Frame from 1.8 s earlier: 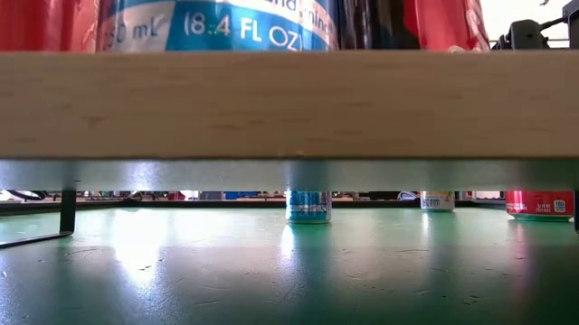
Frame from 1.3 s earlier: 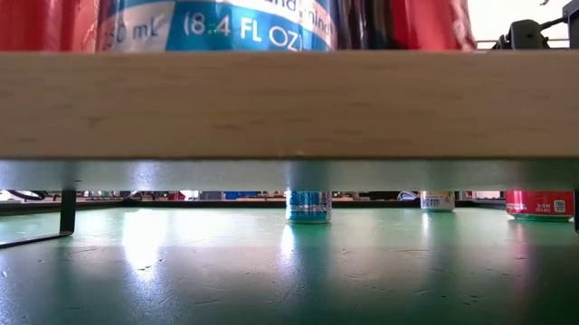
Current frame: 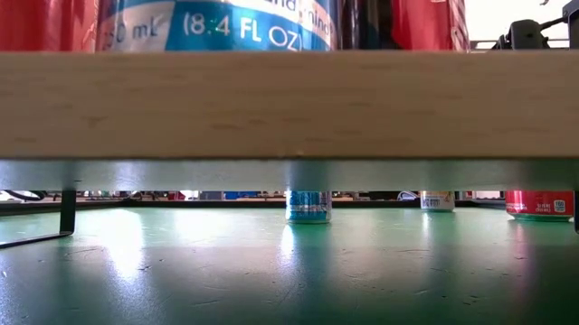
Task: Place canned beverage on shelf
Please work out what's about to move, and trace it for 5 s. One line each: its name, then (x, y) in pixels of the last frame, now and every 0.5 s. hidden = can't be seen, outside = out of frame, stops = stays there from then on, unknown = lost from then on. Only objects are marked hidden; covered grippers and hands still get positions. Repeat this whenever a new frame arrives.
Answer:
red soda can: (396, 20) (395, 20) (398, 20) (444, 19) (474, 18) (482, 18) (491, 17) (495, 16) (498, 16) stops

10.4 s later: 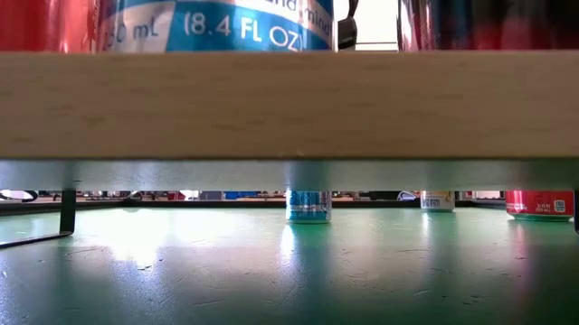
slim blue energy drink can: (308, 169) (308, 169) (310, 169) (295, 157) hidden hidden hidden hidden hidden hidden hidden

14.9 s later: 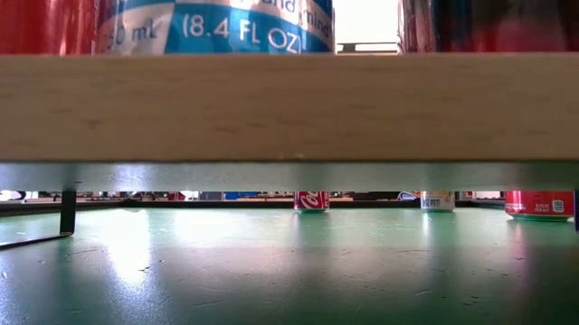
red soda can: (539, 172) (510, 166) (409, 154) (342, 160) (287, 162) (257, 165) (242, 170) (237, 172) stops

